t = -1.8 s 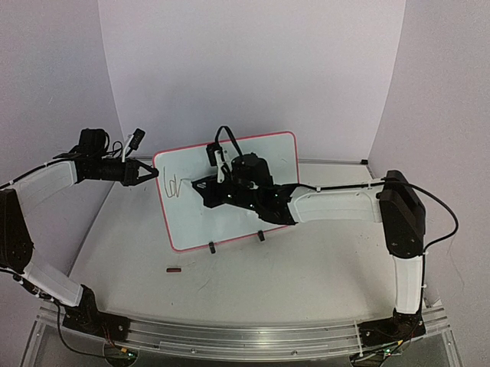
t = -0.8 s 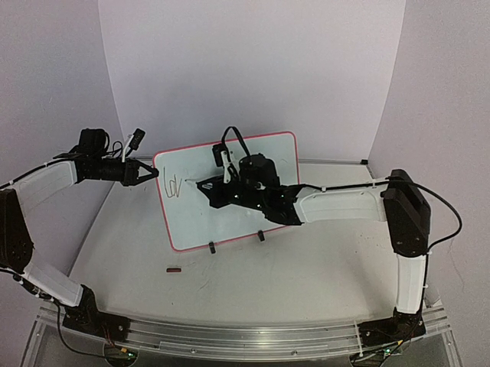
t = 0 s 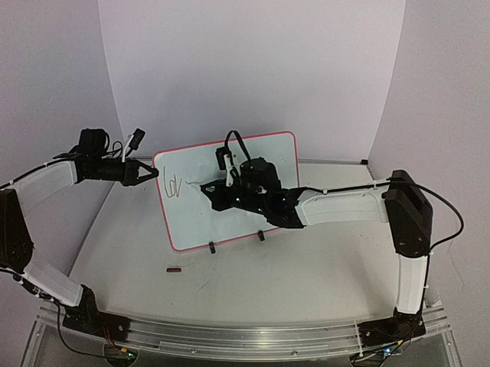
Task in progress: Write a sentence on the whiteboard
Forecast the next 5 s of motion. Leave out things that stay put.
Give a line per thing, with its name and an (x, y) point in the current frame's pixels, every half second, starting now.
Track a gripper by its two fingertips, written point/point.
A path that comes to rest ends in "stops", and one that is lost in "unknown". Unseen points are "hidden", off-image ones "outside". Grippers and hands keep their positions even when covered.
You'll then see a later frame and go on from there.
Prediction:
white marker pen: (202, 187) (203, 184) (200, 179) (198, 179) (199, 188) (200, 195) (203, 194) (211, 188) (221, 179) (224, 180) (221, 187)
right gripper: (201, 189)/(201, 185) (201, 186)/(202, 182) (198, 181)/(199, 177) (196, 181)/(197, 177) (197, 191)/(197, 187) (199, 197)/(200, 193) (202, 196)/(202, 193) (209, 190)/(210, 187) (219, 182)/(220, 178) (222, 182)/(222, 179) (220, 190)/(220, 186)

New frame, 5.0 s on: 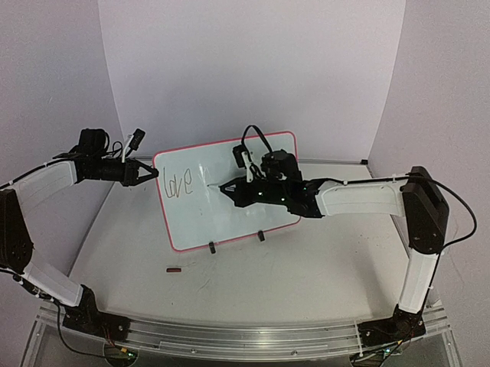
white marker pen: (221, 187) (220, 185) (221, 179) (223, 181) (225, 185) (225, 184) (225, 179) (227, 179) (230, 183) (234, 181) (238, 178)
right gripper: (220, 190)/(220, 186) (218, 188)/(219, 184) (219, 182)/(220, 178) (220, 183)/(221, 179) (222, 188)/(223, 184) (223, 186)/(224, 183) (223, 182)/(224, 178) (224, 181)/(225, 177) (227, 185)/(228, 181) (232, 183)/(233, 180) (236, 180)/(237, 177)

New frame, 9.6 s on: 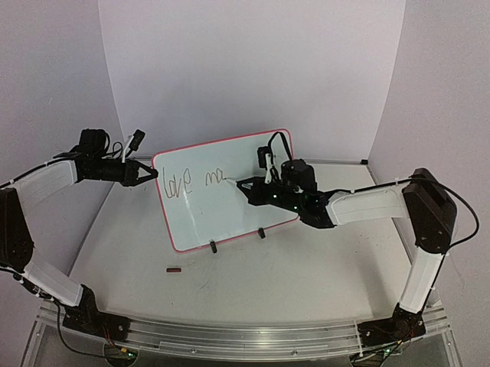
white marker pen: (239, 183) (246, 180) (244, 166) (238, 167) (239, 173) (242, 177) (244, 180) (242, 177) (239, 179) (240, 182) (246, 186)
right gripper: (237, 185)/(237, 181) (243, 182)/(244, 178) (242, 168)/(243, 165) (236, 170)/(236, 166) (236, 175)/(237, 172) (239, 179)/(240, 175) (242, 183)/(243, 179) (240, 180)/(241, 176) (237, 182)/(238, 178) (238, 185)/(239, 181) (244, 189)/(245, 185)

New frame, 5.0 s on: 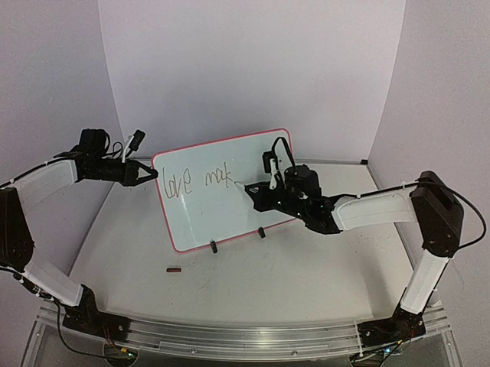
white marker pen: (247, 187) (246, 182) (247, 179) (247, 176) (247, 173) (244, 174) (245, 181) (249, 181) (254, 177) (253, 172) (251, 171)
right gripper: (244, 189)/(245, 185) (243, 184)/(244, 180) (245, 181)/(246, 177) (246, 178)/(247, 175) (245, 175)/(246, 172) (243, 177)/(243, 173) (243, 183)/(244, 179) (247, 183)/(248, 179) (252, 180)/(253, 176) (252, 175)/(253, 171) (249, 173)/(251, 169)

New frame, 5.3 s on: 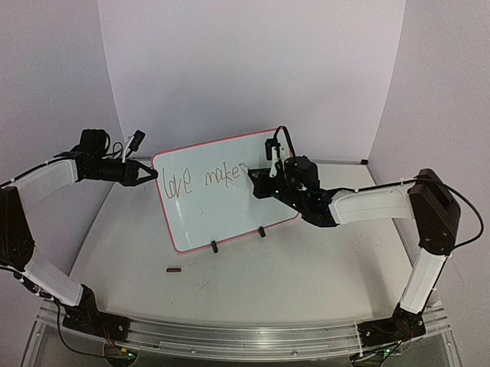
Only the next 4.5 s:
white marker pen: (250, 171) (252, 176) (253, 181) (252, 186) (256, 182) (270, 174) (275, 166) (270, 157) (270, 165) (271, 176)
right gripper: (247, 173)/(249, 169) (251, 178)/(252, 174) (252, 183)/(253, 179) (250, 188)/(251, 184) (254, 184)/(255, 181) (268, 176)/(269, 172) (272, 168)/(273, 164) (268, 159)/(268, 155) (268, 167)/(269, 164) (269, 178)/(269, 174)

